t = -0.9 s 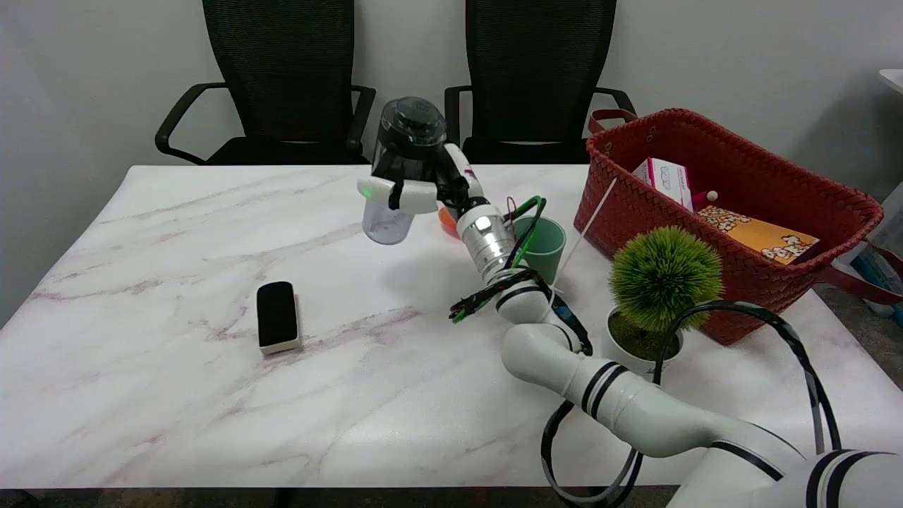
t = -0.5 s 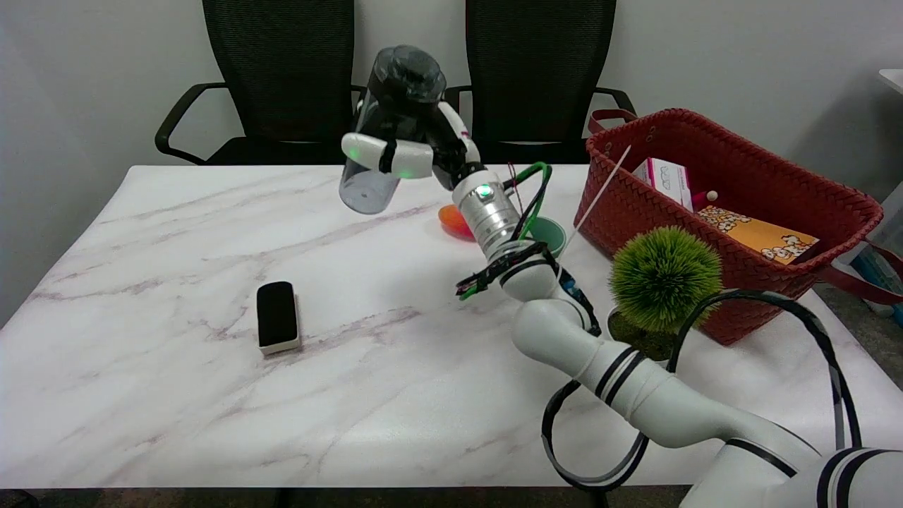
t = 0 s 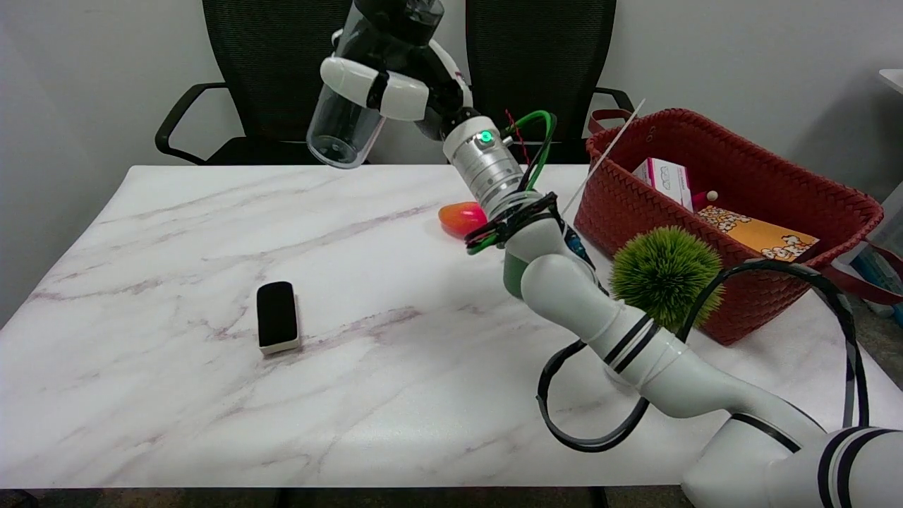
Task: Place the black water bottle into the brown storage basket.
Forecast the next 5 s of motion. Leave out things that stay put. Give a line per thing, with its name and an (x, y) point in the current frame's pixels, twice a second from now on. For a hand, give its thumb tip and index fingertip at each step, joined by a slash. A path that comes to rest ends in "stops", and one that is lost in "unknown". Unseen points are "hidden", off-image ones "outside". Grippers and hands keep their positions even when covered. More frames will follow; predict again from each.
black translucent water bottle: (371, 76) (367, 17) hidden hidden hidden (653, 10) (696, 56) (727, 104) (731, 126) (728, 127) (719, 128)
white five-fingered robot hand: (325, 69)/(337, 38) outside outside outside outside (608, 6)/(634, 0) (650, 54)/(675, 40) (681, 106)/(705, 85) (687, 130)/(710, 108) (683, 135)/(706, 111) (674, 144)/(690, 109)

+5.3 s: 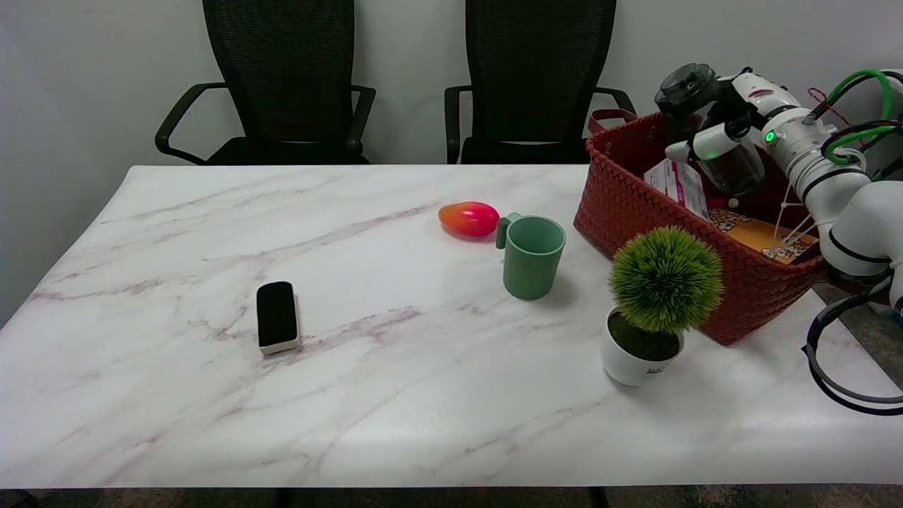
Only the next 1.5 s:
black translucent water bottle: (713, 131) (696, 153) (687, 176) (687, 176)
white five-fingered robot hand: (669, 152)/(679, 109) (680, 174)/(680, 111) (672, 170)/(684, 95) (667, 157)/(676, 69)

